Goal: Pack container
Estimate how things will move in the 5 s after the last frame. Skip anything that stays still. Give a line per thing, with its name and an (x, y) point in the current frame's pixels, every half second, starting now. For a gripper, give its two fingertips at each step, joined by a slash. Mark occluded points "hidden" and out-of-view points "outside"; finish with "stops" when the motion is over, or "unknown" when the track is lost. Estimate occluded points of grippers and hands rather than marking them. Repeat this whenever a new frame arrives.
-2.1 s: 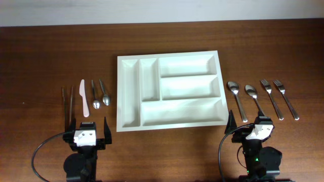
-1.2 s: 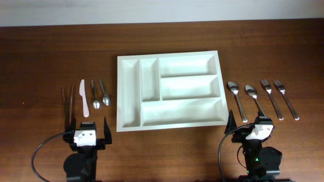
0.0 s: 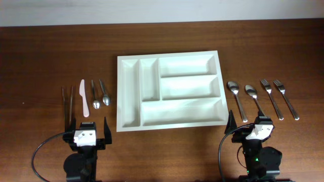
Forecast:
robot's right gripper: (231, 111)/(258, 111) (231, 111)/(257, 112) (239, 82)/(269, 84) (250, 68)/(277, 68) (243, 80)/(266, 78) (233, 89)/(248, 87) (230, 96)/(243, 94) (233, 101)/(237, 100) (233, 97)/(239, 96) (233, 94)/(240, 93) (237, 93)/(238, 93)

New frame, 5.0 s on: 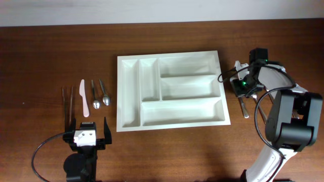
large steel spoon: (240, 96) (241, 73) (214, 61) (189, 80) (187, 89) (187, 93) stops
robot's right gripper: (237, 93)/(238, 93) (248, 53)/(248, 53) (208, 60)/(208, 60) (186, 82)/(186, 82) (185, 90)/(185, 89) (193, 87)/(199, 70) (224, 73)/(239, 63) (257, 74)/(280, 73) (267, 74)/(294, 73) (260, 88)/(285, 87) (252, 99)/(274, 96)

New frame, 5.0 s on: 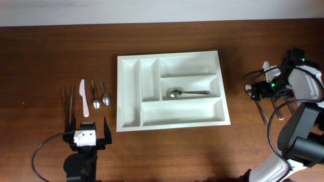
large steel spoon: (257, 103) (257, 103) (257, 103) (256, 103) (239, 89) (210, 65) (198, 77) (186, 93) stops
robot's right gripper: (252, 99)/(274, 96) (251, 102)/(261, 101) (254, 99)/(261, 98) (256, 100)/(256, 100) (253, 69)/(254, 69) (205, 60)/(205, 60) (190, 84)/(190, 84) (187, 92)/(188, 73) (234, 74)/(252, 64) (266, 84)/(287, 81) (256, 99)/(275, 96)

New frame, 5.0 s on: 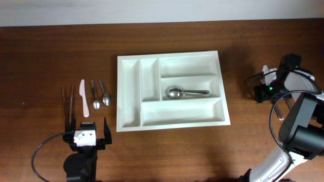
steel fork: (272, 99) (272, 99) (272, 99) (271, 99) (269, 84) (231, 65) (203, 60) (196, 67) (190, 74) stops
robot's right gripper: (256, 99)/(275, 97) (258, 97)/(271, 95) (266, 99)/(278, 98) (269, 98)/(272, 98) (267, 89)/(267, 89) (233, 52)/(233, 52) (193, 60)/(193, 60) (188, 77)/(191, 57) (229, 63)/(248, 53) (279, 71)/(302, 71) (274, 89)/(290, 88)

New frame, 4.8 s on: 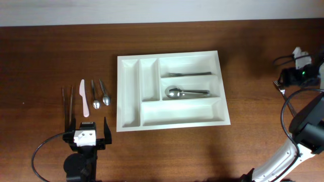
steel fork: (286, 99) (284, 99) (279, 98) (262, 73) (216, 57) (192, 61) (189, 68) stops
robot's left gripper: (76, 119)/(104, 118) (76, 119)/(104, 118) (76, 119)/(104, 118) (76, 119)/(104, 118) (76, 119)/(104, 118) (76, 119)/(104, 118) (76, 119)/(104, 118) (76, 119)/(104, 118) (76, 119)/(104, 118) (69, 118)/(101, 118) (65, 108)/(96, 110)
robot's right gripper: (279, 83)/(296, 82) (271, 94)/(284, 93) (277, 93)/(277, 93) (260, 69)/(260, 69) (212, 46)/(212, 46) (185, 57)/(185, 57) (185, 63)/(194, 43) (232, 45)/(257, 41) (249, 44)/(274, 45) stops

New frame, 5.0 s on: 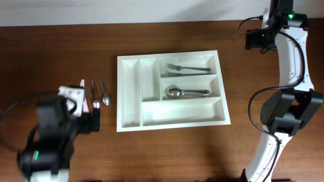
small steel teaspoon: (95, 96) hidden (95, 96) (95, 96) (95, 96) (95, 96) (92, 94) (94, 85) (113, 69) (134, 78) (146, 85)
robot's left gripper: (65, 108)/(96, 110) (79, 97)/(106, 99) (85, 95)/(104, 97) (88, 97)/(103, 97) (86, 94)/(99, 93) (91, 99)/(104, 97) (96, 98)/(97, 98) (88, 80)/(88, 80) (121, 68)/(121, 68) (146, 72)/(146, 72) (147, 77)/(159, 76)

